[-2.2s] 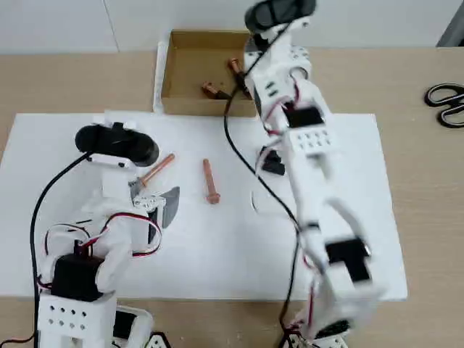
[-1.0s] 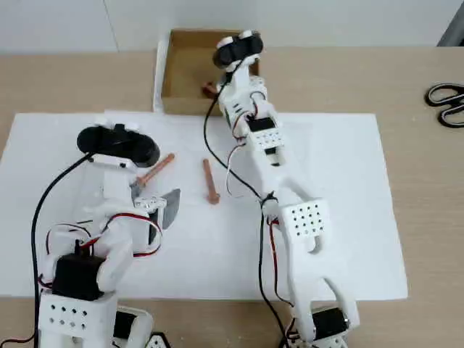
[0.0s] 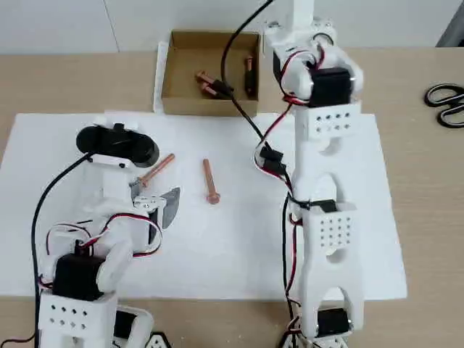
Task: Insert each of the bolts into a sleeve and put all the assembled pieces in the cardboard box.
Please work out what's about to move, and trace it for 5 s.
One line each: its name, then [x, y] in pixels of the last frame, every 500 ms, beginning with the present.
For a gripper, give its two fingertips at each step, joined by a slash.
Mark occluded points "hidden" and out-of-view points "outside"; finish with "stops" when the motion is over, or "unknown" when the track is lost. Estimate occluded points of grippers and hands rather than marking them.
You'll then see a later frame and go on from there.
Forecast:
copper bolt: [210, 181] [210, 181] [210, 181] [210, 181] [210, 181] [210, 181] [210, 181] [210, 181] [208, 184] [205, 186] [203, 188]
black sleeve: [274, 167] [274, 167] [274, 167] [274, 167] hidden hidden hidden hidden hidden hidden [271, 183]
white paper sheet: [204, 205] [204, 205] [204, 205] [204, 205] [204, 205] [204, 205] [204, 205] [204, 205] [200, 207] [196, 208] [193, 210]
right gripper: [270, 48]/[290, 43] [284, 81]/[308, 77] [284, 138]/[309, 135] [265, 163]/[286, 156] [266, 173]/[280, 156] [266, 179]/[277, 157] [267, 179]/[276, 159] [263, 181]/[274, 162] [263, 182]/[274, 166] [263, 183]/[275, 170] [264, 187]/[276, 176]

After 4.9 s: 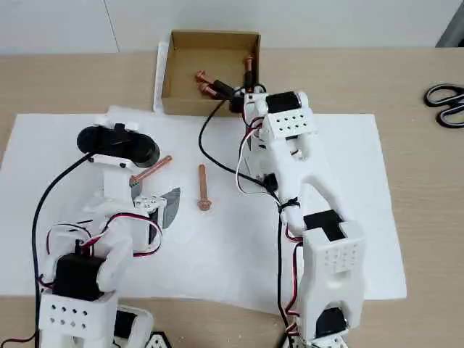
copper bolt: [203, 188] [203, 188] [204, 188] [206, 188] [206, 189] [205, 189] [205, 189] [205, 189] [210, 188] [214, 187] [216, 187]
black sleeve: [270, 181] [277, 193] [277, 196] [274, 197] [281, 189] [292, 175] [297, 170] stops
left gripper: [136, 183]/[178, 189] [136, 183]/[178, 189] [136, 183]/[178, 189] [136, 183]/[178, 189] [137, 180]/[179, 186] [139, 176]/[179, 183] [143, 166]/[181, 171] [178, 171]/[214, 176] [191, 191]/[215, 194] [193, 177]/[217, 179] [203, 187]/[221, 187]
right gripper: [263, 184]/[275, 174] [269, 197]/[281, 186] [269, 200]/[280, 189] [267, 200]/[278, 189] [272, 191]/[284, 181] [283, 176]/[296, 166] [288, 170]/[301, 161] stops

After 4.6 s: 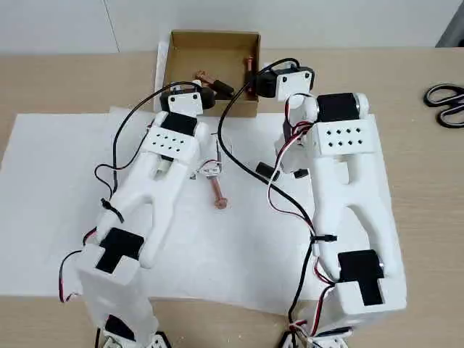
copper bolt: [215, 187] [216, 187] [214, 183] [199, 163] [186, 154] [190, 159] [190, 175] [194, 187] stops
black sleeve: [297, 170] [297, 170] [297, 170] [297, 170] [297, 170] [297, 170] [297, 170] [297, 170] [307, 168] [322, 166] hidden
left gripper: [194, 175]/[218, 176] [205, 190]/[222, 190] [207, 188]/[218, 189] [192, 166]/[203, 170] [177, 155]/[185, 164] [178, 155]/[180, 167] [178, 168]/[179, 180] [171, 160]/[174, 173] [146, 124]/[158, 131] [141, 126]/[161, 120] [156, 164]/[178, 145]
right gripper: [288, 170]/[301, 161] [288, 170]/[301, 161] [288, 170]/[301, 161] [288, 170]/[301, 161] [288, 170]/[301, 161] [288, 170]/[301, 161] [288, 170]/[301, 161] [288, 170]/[301, 161] [297, 168]/[311, 160] [322, 162]/[338, 156] [337, 160]/[354, 156]

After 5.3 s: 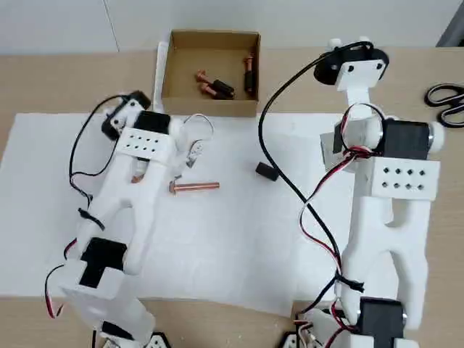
copper bolt: [194, 187] [194, 190] [199, 205] [199, 205] [199, 204] [197, 200] stops
left gripper: [173, 181]/[191, 161] [173, 194]/[188, 174] [173, 186]/[188, 172] [191, 202]/[204, 189] [190, 209]/[201, 195] [182, 195]/[192, 182] [172, 161]/[184, 146] [153, 141]/[173, 132] [156, 167]/[178, 172] [175, 187]/[196, 198] [183, 194]/[199, 208]

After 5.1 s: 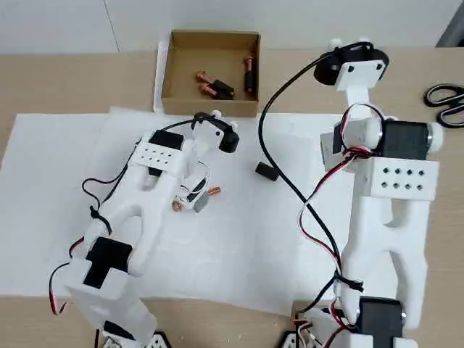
copper bolt: [196, 199] [194, 194] [196, 195] [197, 196] [195, 187] [193, 178] [197, 174] [199, 174] [198, 182] stops
left gripper: [184, 195]/[199, 210] [186, 191]/[194, 201] [187, 196]/[195, 205] [188, 200]/[196, 210] [183, 189]/[189, 200] [178, 178]/[181, 191] [178, 170]/[178, 183] [183, 169]/[183, 183] [181, 171]/[182, 186] [171, 139]/[177, 151] [132, 100]/[148, 105]

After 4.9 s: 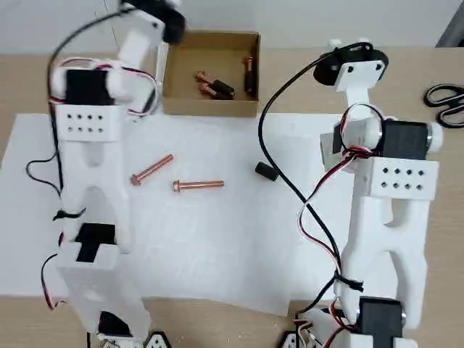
copper bolt: [199, 186] [199, 186] [199, 186] [199, 186] [199, 186] [199, 186] [199, 186] [200, 194] [195, 199] [172, 193] [146, 183]
left gripper: [136, 101]/[152, 107] [112, 99]/[133, 96] [164, 168]/[188, 150] [180, 195]/[199, 164] [183, 202]/[199, 167] [181, 203]/[195, 173] [180, 200]/[190, 178] [183, 198]/[193, 184] [183, 194]/[193, 186] [165, 181]/[177, 179] [143, 168]/[155, 170]
right gripper: [336, 161]/[353, 157] [353, 160]/[370, 158] stops

